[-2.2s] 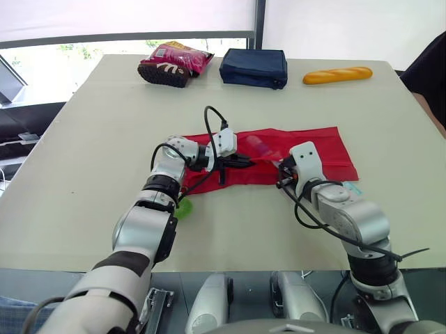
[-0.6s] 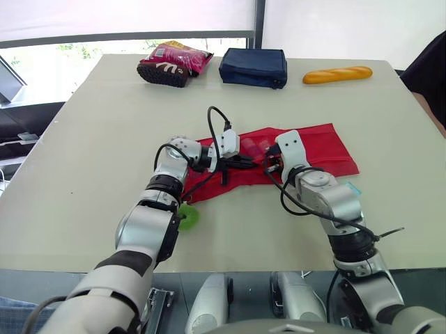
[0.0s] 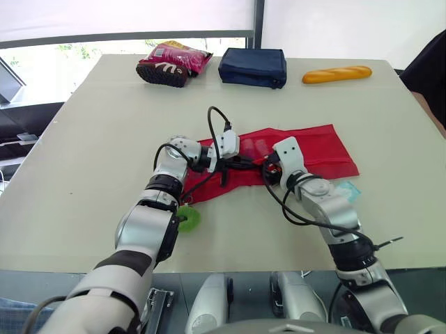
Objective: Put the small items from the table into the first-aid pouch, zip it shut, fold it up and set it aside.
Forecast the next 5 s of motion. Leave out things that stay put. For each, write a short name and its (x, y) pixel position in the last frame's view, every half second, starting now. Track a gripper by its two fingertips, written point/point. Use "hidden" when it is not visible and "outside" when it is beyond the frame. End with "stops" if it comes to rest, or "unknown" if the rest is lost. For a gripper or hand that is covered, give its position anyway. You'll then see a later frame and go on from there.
red first-aid pouch: (267, 160) (265, 159) (265, 159) (264, 159) (259, 158) (256, 157) (256, 157) (256, 157) (260, 157) stops
bandage roll in clear wrapper: hidden hidden (311, 194) (311, 194) (311, 194) (312, 194) (311, 196) (300, 203) (289, 184) (280, 169) (274, 168)
left gripper: (258, 164)/(259, 166) (254, 163)/(255, 165) (253, 162)/(254, 165) (252, 162)/(253, 164) (247, 159)/(247, 161) (244, 158)/(245, 160) (243, 158)/(244, 160) (245, 159)/(245, 161) (249, 159)/(249, 162) (253, 161)/(254, 164) (254, 162)/(255, 165)
right gripper: (261, 163)/(271, 156) (304, 182)/(325, 165) (360, 213)/(387, 186) (398, 235)/(422, 199) (364, 213)/(382, 177) (328, 198)/(331, 164) (316, 200)/(315, 178) (305, 208)/(305, 198) (292, 191)/(296, 182) (282, 176)/(287, 170) (275, 176)/(282, 168)

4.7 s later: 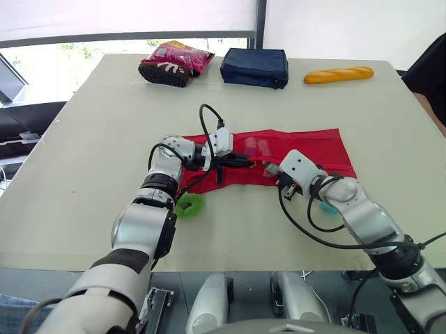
red first-aid pouch: (266, 159) (261, 159) (256, 160) (251, 160) (254, 161) (249, 161) (250, 162) (240, 163) (225, 166) stops
small clear bottle: (266, 152) (263, 151) (260, 150) (258, 148) (259, 148) (254, 146) (254, 147) (241, 149) (231, 152) (236, 151) hidden
bandage roll in clear wrapper: (275, 170) (273, 167) (271, 165) (270, 162) (269, 161) (259, 154) (260, 157) (246, 161) (233, 166) (238, 164) (238, 164)
left gripper: (254, 161)/(255, 164) (253, 162)/(254, 165) (253, 162)/(253, 165) (252, 163)/(252, 166) (254, 164)/(254, 167) (254, 163)/(255, 166) (254, 165)/(255, 168) (231, 170)/(231, 173) (213, 173)/(214, 176) (225, 140)/(223, 169) (277, 144)/(283, 173)
right gripper: (277, 176)/(282, 170) (274, 176)/(283, 166) (272, 177)/(285, 162) (270, 177)/(286, 158) (269, 165)/(274, 161) (259, 154)/(264, 150) (268, 161)/(272, 157) (332, 190)/(341, 179) (374, 219)/(401, 188) (358, 213)/(384, 177) (353, 208)/(379, 173)

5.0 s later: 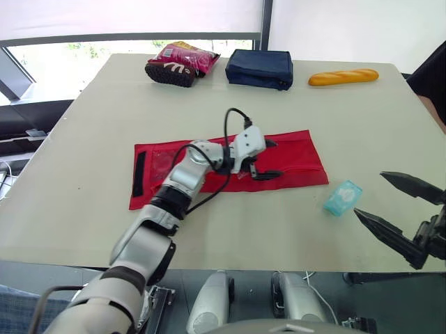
red first-aid pouch: (229, 166) (229, 166) (229, 167) (228, 168) (228, 166) (232, 166) (239, 168) (251, 173) (257, 177) (260, 189) (260, 188)
small clear bottle: hidden (237, 150) (236, 150) (236, 152) (236, 151) hidden hidden (252, 157) (259, 161) hidden hidden
bandage roll in clear wrapper: (238, 164) hidden hidden hidden hidden hidden hidden hidden hidden (273, 189) (273, 189)
light blue tissue pack: (343, 198) (343, 198) (343, 198) (343, 198) (343, 198) (340, 197) (330, 197) (322, 190) (323, 178) stops
left gripper: (277, 144)/(283, 173) (285, 159)/(287, 170) (288, 165)/(289, 168) (288, 165)/(288, 168) (289, 159)/(290, 161) (293, 159)/(294, 161) (300, 164)/(301, 166) (310, 173)/(311, 176) (318, 182)/(318, 185) (323, 180)/(323, 185) (322, 172)/(326, 191)
right gripper: (353, 208)/(379, 173) (351, 208)/(379, 172) (368, 213)/(398, 179) (378, 219)/(411, 195) (349, 210)/(383, 202) (328, 200)/(357, 195) (326, 203)/(343, 198) (319, 199)/(332, 194) (321, 193)/(335, 188) (312, 200)/(334, 192) (333, 200)/(349, 195)

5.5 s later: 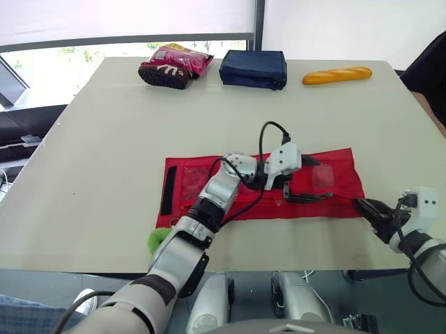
red first-aid pouch: (260, 188) (262, 188) (263, 188) (263, 187) (264, 188) (268, 189) (281, 191) (323, 196) (347, 199) stops
small clear bottle: hidden (270, 171) (270, 171) (269, 171) (270, 171) (274, 172) (285, 174) (323, 178) (346, 181) stops
bandage roll in clear wrapper: (272, 189) (274, 189) (274, 189) (273, 188) (274, 188) (278, 190) (290, 192) (331, 196) (355, 198) stops
light blue tissue pack: (323, 180) (325, 181) (326, 180) (325, 180) (326, 180) (330, 182) (343, 184) (383, 188) (407, 190) (407, 190) (410, 192)
left gripper: (321, 164)/(328, 198) (271, 162)/(271, 200) (253, 164)/(249, 205) (248, 164)/(244, 206) (250, 164)/(245, 207) (251, 165)/(245, 209) (248, 165)/(243, 210) (237, 168)/(235, 208) (225, 168)/(229, 202) (226, 174)/(238, 193) (240, 189)/(252, 198)
right gripper: (354, 200)/(364, 198) (354, 208)/(368, 204) (363, 207)/(370, 204) (418, 210)/(422, 209) (369, 213)/(388, 208) (362, 213)/(378, 209) (371, 212)/(379, 211) outside outside (411, 211)/(421, 203) (365, 211)/(389, 174)

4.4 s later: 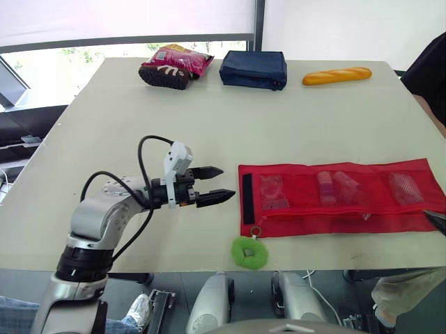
red first-aid pouch: (346, 199) (349, 200) (353, 201) (352, 195) (351, 191) (347, 187) (336, 182) (318, 177) (290, 172) (280, 168) (274, 166)
small clear bottle: (346, 181) (348, 182) (352, 184) (350, 180) (349, 175) (345, 171) (336, 167) (321, 163) (295, 159) (286, 156) (280, 154)
bandage roll in clear wrapper: (355, 198) (358, 200) (361, 201) (358, 198) (355, 191) (350, 188) (341, 183) (325, 178) (300, 174) (291, 171) (285, 169)
light blue tissue pack: (406, 190) (409, 191) (414, 194) (412, 194) (410, 191) (404, 188) (394, 183) (377, 175) (351, 170) (341, 165) (334, 162)
left gripper: (224, 171)/(236, 192) (234, 186)/(247, 197) (263, 200)/(268, 200) (258, 187)/(261, 187) (258, 174)/(261, 174) (254, 170)/(258, 169) (246, 169)/(249, 169) (230, 173)/(233, 173) (205, 171)/(208, 170) (196, 170)/(200, 170) (194, 163)/(197, 168)
right gripper: (422, 211)/(429, 210) (367, 212)/(389, 175) (361, 205)/(388, 169) (337, 213)/(361, 175) (273, 237)/(283, 200) (260, 237)/(264, 214) (268, 217)/(271, 208) (307, 196)/(313, 192) (410, 200)/(416, 197) (418, 198)/(421, 193) (413, 195)/(417, 190)

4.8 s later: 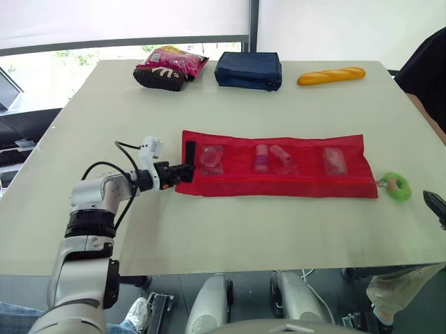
red first-aid pouch: (275, 166) (272, 166) (270, 165) (266, 165) (260, 164) (278, 168) (258, 169) (251, 169) (247, 168) (250, 169) (251, 169)
small clear bottle: (281, 154) (278, 154) (275, 153) (271, 152) (267, 152) (285, 156) (289, 157) hidden hidden hidden hidden
bandage roll in clear wrapper: (286, 169) (283, 168) (281, 167) (277, 166) (272, 165) (289, 171) (293, 172) hidden hidden hidden hidden
light blue tissue pack: (335, 163) (332, 161) (329, 160) (324, 158) (319, 158) (337, 160) hidden hidden hidden hidden hidden
left gripper: (191, 170)/(194, 169) (200, 154)/(201, 167) (208, 137)/(207, 165) (216, 126)/(212, 165) (220, 130)/(215, 170) (216, 129)/(213, 169) (207, 125)/(207, 164) (200, 141)/(205, 172) (193, 156)/(203, 179) (182, 173)/(199, 178) (186, 182)/(192, 181)
right gripper: (424, 196)/(424, 190) (396, 194)/(406, 190) (368, 192)/(389, 189) (345, 188)/(369, 187) (346, 181)/(352, 178) (365, 178)/(369, 175) (299, 169)/(304, 164) (289, 185)/(300, 166) (288, 197)/(303, 164) (320, 188)/(337, 150) (324, 187)/(341, 145)

